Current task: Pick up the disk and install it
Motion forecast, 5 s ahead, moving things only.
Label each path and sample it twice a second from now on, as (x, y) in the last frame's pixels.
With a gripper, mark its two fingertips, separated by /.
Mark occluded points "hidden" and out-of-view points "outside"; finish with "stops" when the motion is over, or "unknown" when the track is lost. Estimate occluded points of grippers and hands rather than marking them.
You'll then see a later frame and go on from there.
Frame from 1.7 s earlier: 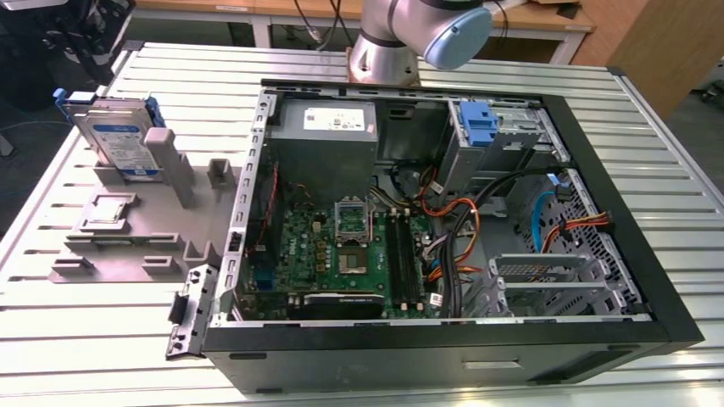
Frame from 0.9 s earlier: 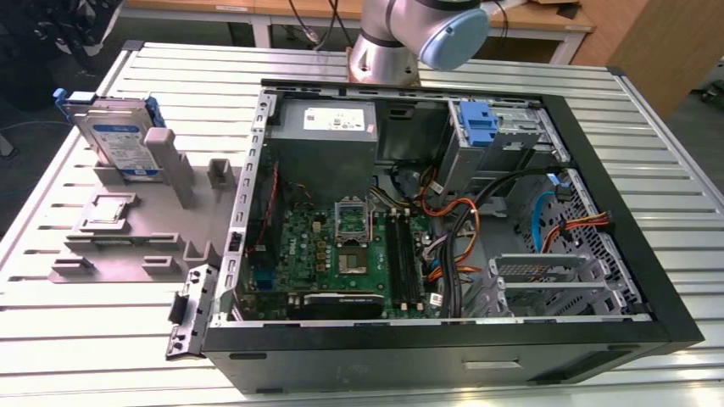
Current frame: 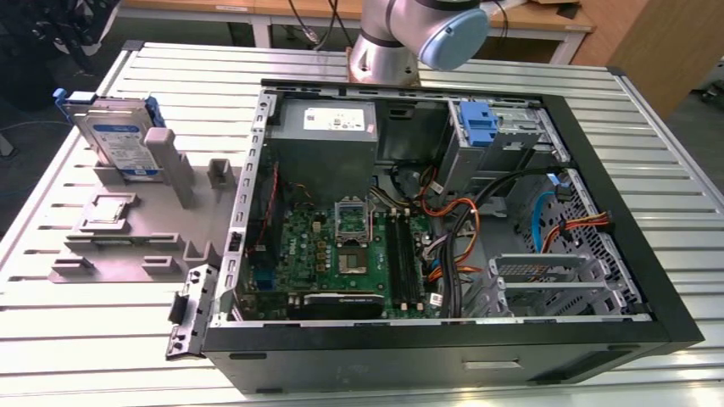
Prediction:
gripper: (97, 72)/(96, 71) (95, 71)/(95, 71) (91, 71)/(91, 71) (84, 71)/(83, 71) (79, 70)/(78, 70) (77, 70)/(77, 70) (76, 70)/(76, 70) (72, 70)/(72, 70) stops

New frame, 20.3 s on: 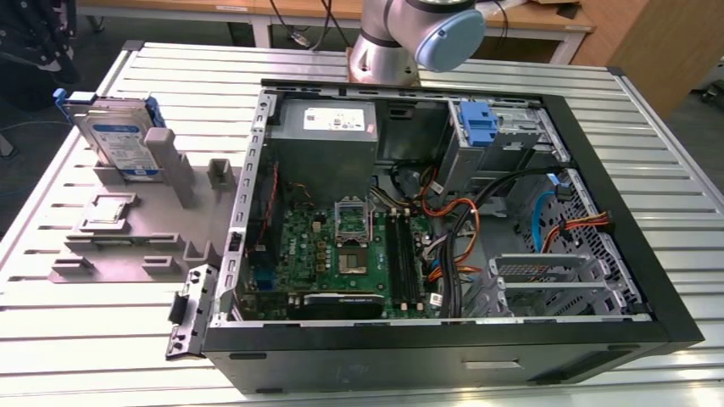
gripper: (72, 83)/(72, 83) (71, 84)/(71, 84) (72, 84)/(71, 87) (78, 82)/(69, 94) (84, 81)/(68, 102) (88, 82)/(70, 109) (91, 85)/(74, 112) (89, 87)/(73, 114) stops

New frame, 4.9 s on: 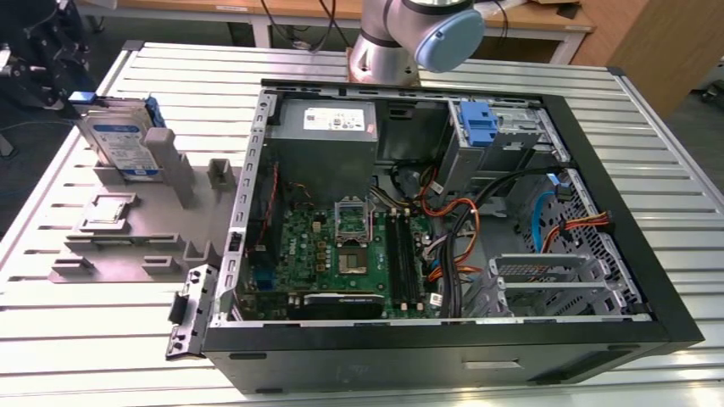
gripper: (89, 92)/(72, 118) (92, 94)/(76, 121) (95, 99)/(80, 125) (98, 103)/(83, 129) (99, 105)/(84, 131) stops

